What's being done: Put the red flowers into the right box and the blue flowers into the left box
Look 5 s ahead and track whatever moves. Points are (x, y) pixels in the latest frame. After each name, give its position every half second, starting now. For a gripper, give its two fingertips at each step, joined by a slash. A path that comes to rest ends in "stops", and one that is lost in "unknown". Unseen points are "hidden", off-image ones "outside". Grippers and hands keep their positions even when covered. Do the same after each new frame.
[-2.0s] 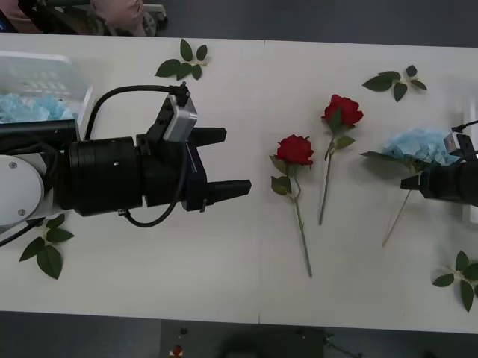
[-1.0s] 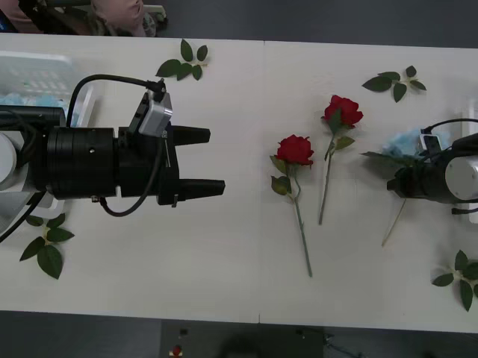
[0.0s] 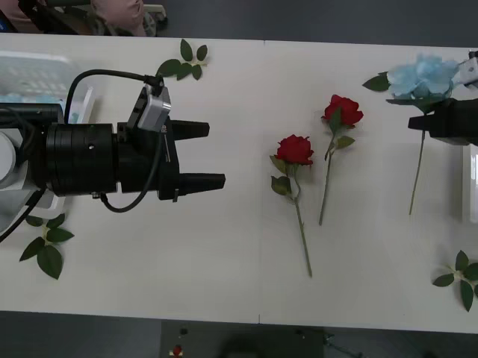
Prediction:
blue hydrangea flower: (423, 98) (409, 87) (356, 82) (287, 80) (281, 70) (282, 64) (197, 66) (118, 73) hidden hidden hidden
robot's left gripper: (222, 178)/(209, 132) (221, 175)/(207, 130) (229, 171)/(214, 128) (262, 165)/(243, 136) (261, 161)/(257, 155) (259, 156)/(259, 156) (166, 163)/(166, 163) outside outside outside outside
robot's right gripper: (410, 124)/(410, 125) (402, 95)/(402, 95) (331, 90)/(332, 89) (252, 80)/(253, 79) (253, 76)/(254, 76) (252, 79)/(256, 73) (258, 118)/(272, 99) (292, 131)/(309, 135) (322, 114)/(361, 130) (333, 123)/(369, 139) (320, 137)/(354, 149)

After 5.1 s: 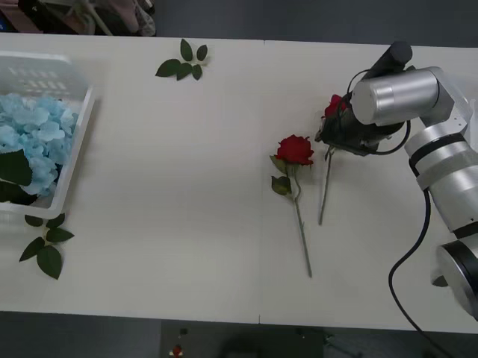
robot's left gripper: outside (94, 127)/(73, 104) (199, 177)/(181, 143) (228, 193)/(217, 149) (229, 202)/(220, 156) stops
robot's right gripper: (319, 139)/(353, 150) (320, 155)/(345, 161) (332, 156)/(333, 157) (363, 142)/(363, 142) outside outside outside outside (405, 118)/(449, 121) (333, 162)/(377, 162) (278, 195)/(319, 191)

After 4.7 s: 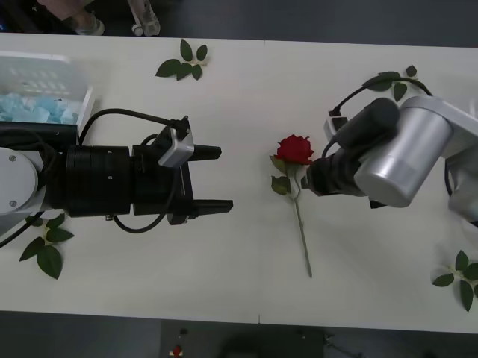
red rose: (294, 181) (294, 181) (301, 174) (338, 143) (376, 111) hidden hidden hidden hidden hidden hidden
robot's right gripper: (305, 184)/(347, 180) (274, 193)/(314, 192) (287, 194)/(314, 193) (288, 185)/(290, 185) (331, 157)/(332, 157) outside outside outside outside (421, 89)/(458, 91) (350, 144)/(361, 114)

